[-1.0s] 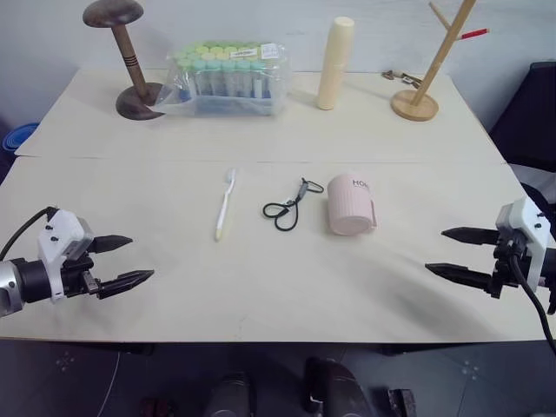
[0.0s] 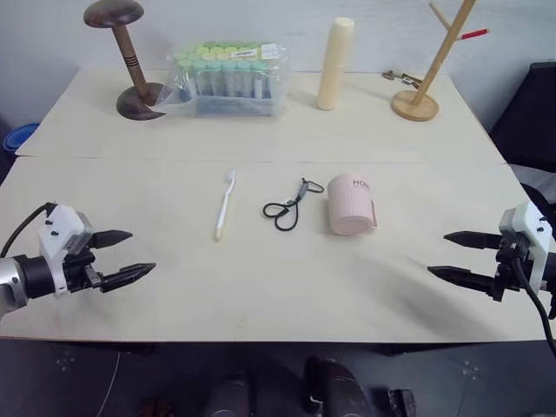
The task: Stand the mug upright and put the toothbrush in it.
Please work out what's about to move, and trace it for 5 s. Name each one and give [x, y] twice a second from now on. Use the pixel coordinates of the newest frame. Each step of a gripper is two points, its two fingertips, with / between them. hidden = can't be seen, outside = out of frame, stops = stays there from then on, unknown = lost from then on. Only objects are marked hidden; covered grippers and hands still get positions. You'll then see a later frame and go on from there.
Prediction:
black-handled scissors: [291, 204] [292, 204] [294, 204] [278, 197] [186, 160] [102, 233] [94, 239] [87, 243] [84, 246] [74, 252] [73, 252]
pink mug: [351, 204] [352, 204] [354, 204] [354, 205] [339, 202] [361, 206] [351, 205] [327, 205] [321, 199] [289, 178] [273, 191]
white toothbrush: [225, 204] hidden hidden hidden [212, 208] [233, 202] [225, 204] [216, 206] [212, 207] [207, 209] [207, 209]
left gripper: [133, 235]/[156, 265] [190, 221]/[209, 244] [261, 206]/[275, 220] [286, 186]/[292, 193] [193, 137]/[197, 144] [106, 211]/[112, 215] [165, 140]/[190, 178] [262, 171]/[269, 215] [274, 170]/[280, 214] [251, 165]/[262, 203] [203, 166]/[220, 196]
right gripper: [443, 237]/[427, 268] [433, 221]/[414, 256] [420, 199]/[397, 239] [411, 183]/[387, 227] [384, 183]/[367, 231] [342, 191]/[337, 242] [393, 161]/[367, 181] [356, 200]/[346, 208] [342, 198]/[341, 203] [312, 164]/[309, 169] [307, 173]/[299, 178]

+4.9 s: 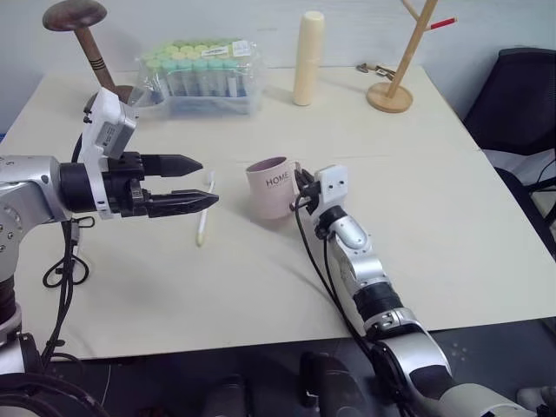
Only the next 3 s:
black-handled scissors: [71, 254] [79, 247] [88, 242] [94, 238] stops
pink mug: [272, 188] [276, 202] [281, 208] [287, 208] stops
white toothbrush: [206, 209] [213, 207] [220, 205] [225, 204] [235, 169] [296, 127] [304, 173]
left gripper: [203, 166]/[220, 198] [203, 164]/[221, 190] [218, 175]/[237, 189] [232, 187]/[243, 195] [240, 156]/[242, 161] [304, 110]/[310, 114] [307, 124]/[325, 140]
right gripper: [301, 169]/[295, 171] [332, 190]/[316, 206] [358, 165]/[341, 204] [367, 147]/[350, 198] [370, 176]/[352, 221] [379, 184]/[355, 223] [379, 178]/[356, 216]

